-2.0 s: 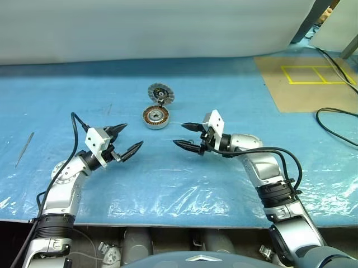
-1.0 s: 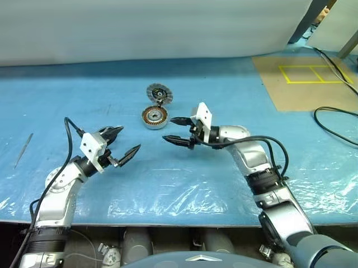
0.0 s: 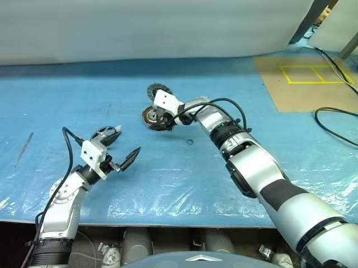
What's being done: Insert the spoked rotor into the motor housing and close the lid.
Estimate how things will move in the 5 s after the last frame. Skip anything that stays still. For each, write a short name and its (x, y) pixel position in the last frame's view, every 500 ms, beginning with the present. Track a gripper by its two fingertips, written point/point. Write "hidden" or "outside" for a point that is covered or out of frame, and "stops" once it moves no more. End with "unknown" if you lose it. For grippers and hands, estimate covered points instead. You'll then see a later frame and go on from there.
motor housing with copper coils: (156, 117) (156, 117) (156, 118) (151, 125) (145, 138) (146, 143) stops
round metal motor lid: (161, 93) (161, 93) (157, 95) (149, 103) (143, 115) (130, 122) stops
small dark ring washer: (190, 142) (190, 142) (190, 142) (190, 142) hidden hidden hidden (189, 143) (189, 143) (189, 143) (172, 140)
left gripper: (121, 132)/(141, 147) (120, 135)/(140, 149) (121, 131)/(141, 145) (121, 132)/(141, 146) (118, 139)/(137, 155) (119, 140)/(138, 156) (119, 149)/(139, 163) (122, 150)/(143, 165) (124, 151)/(144, 166) (123, 153)/(143, 168) (120, 153)/(140, 167)
right gripper: (154, 114)/(149, 127) (153, 119)/(149, 132) (154, 120)/(150, 131) (152, 125)/(149, 135) (147, 141)/(144, 152) (154, 140)/(147, 161) (176, 121)/(166, 138) (187, 130)/(176, 146) (192, 134)/(182, 149) (190, 137)/(182, 149) (172, 135)/(167, 144)

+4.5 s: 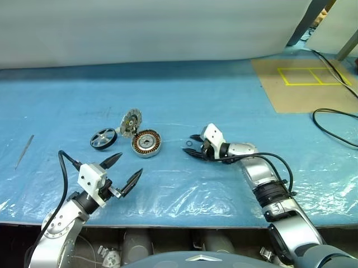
small dark ring washer: (189, 143) (172, 140) (154, 137) (143, 139) (145, 141) (145, 140) (144, 139) (143, 138) (144, 139) (145, 141) (146, 141)
left gripper: (123, 153)/(143, 168) (120, 153)/(140, 167) (117, 152)/(138, 166) (116, 152)/(137, 167) (117, 150)/(138, 165) (119, 150)/(140, 165) (119, 151)/(140, 165) (119, 151)/(139, 166) (119, 151)/(139, 166) (116, 150)/(136, 164) (107, 145)/(127, 161)
right gripper: (190, 137)/(182, 149) (172, 135)/(167, 144) (154, 133)/(151, 140) (143, 137)/(141, 141) (144, 139)/(143, 143) (144, 138)/(142, 143) (143, 135)/(141, 140) (143, 132)/(140, 138) (143, 134)/(141, 139) (143, 138)/(142, 140) (147, 134)/(146, 137)

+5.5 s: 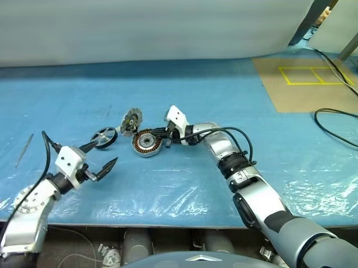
spoked rotor: (103, 138) (104, 138) (104, 138) (104, 139) (105, 139) (107, 140) (107, 140) (109, 135) (109, 135) (109, 135) (114, 146)
left gripper: (98, 141)/(118, 157) (97, 134)/(111, 151) (99, 129)/(109, 146) (101, 126)/(106, 143) (103, 127)/(108, 145) (105, 128)/(110, 147) (106, 128)/(111, 148) (105, 119)/(112, 138) (107, 123)/(112, 140) (107, 127)/(112, 140) (112, 140)/(114, 150)
right gripper: (150, 131)/(150, 133) (154, 133)/(153, 135) (157, 133)/(156, 135) (161, 133)/(161, 135) (161, 132)/(161, 134) (162, 132)/(161, 134) (162, 132)/(162, 133) (162, 132)/(162, 133) (162, 132)/(162, 133) (162, 132)/(161, 133) (170, 130)/(170, 132)

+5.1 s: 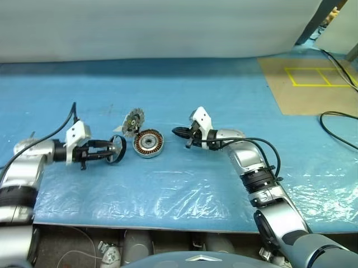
round metal motor lid: (133, 122) (133, 122) (131, 122) (130, 123) (128, 125) (124, 130) (129, 124) (134, 121) (137, 120) stops
spoked rotor: (116, 149) (141, 142) (142, 136) (141, 137) (141, 142) (141, 145) (145, 143) (147, 142) stops
left gripper: (113, 143)/(114, 152) (136, 139)/(142, 147) (137, 133)/(144, 139) (137, 134)/(143, 140) (137, 139)/(143, 145) (135, 140)/(145, 149) (139, 138)/(150, 148) (147, 137)/(153, 142) (153, 140)/(155, 142) (147, 140)/(150, 142) (141, 137)/(144, 140)
right gripper: (172, 130)/(172, 131) (173, 141)/(173, 143) (169, 145)/(168, 147) (169, 147)/(168, 148) (168, 146)/(168, 148) (168, 145)/(168, 147) (167, 144)/(167, 146) (166, 144)/(165, 146) (165, 143)/(165, 145) (164, 142)/(164, 144) (164, 140)/(163, 143)

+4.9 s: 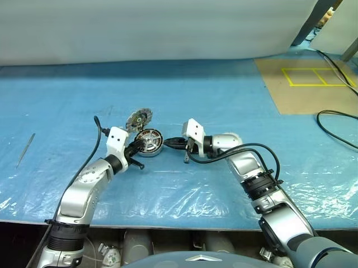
round metal motor lid: (139, 120) (137, 119) (140, 118) (144, 123) (151, 134) (152, 138) (149, 138) (149, 139) (147, 139) (145, 139) (143, 140)
left gripper: (143, 140)/(145, 142) (131, 130)/(133, 132) (118, 121)/(120, 122) (149, 111)/(151, 113) (156, 129)/(157, 132) (150, 139)/(151, 142) (129, 149)/(131, 151) (127, 147)/(129, 149) (125, 145)/(127, 147) (121, 147)/(122, 149) (117, 150)/(119, 151)
right gripper: (164, 141)/(163, 143) (163, 138)/(163, 140) (165, 139)/(165, 141) (169, 139)/(169, 142) (174, 127)/(173, 129) (164, 122)/(162, 128) (145, 123)/(138, 138) (144, 126)/(137, 142) (143, 126)/(135, 142) (142, 126)/(132, 141) (140, 127)/(130, 142)

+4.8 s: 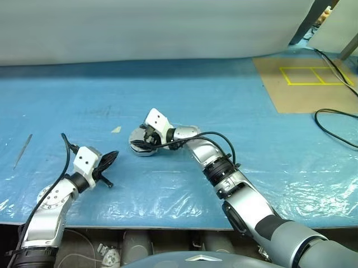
left gripper: (117, 151)/(119, 152) (118, 148)/(119, 150) (119, 146)/(120, 148) (120, 143)/(122, 145) (120, 143)/(122, 145) (120, 143)/(121, 146) (121, 144)/(123, 147) (121, 146)/(123, 148) (121, 147)/(123, 149) (119, 151)/(120, 153) (118, 154)/(120, 155)

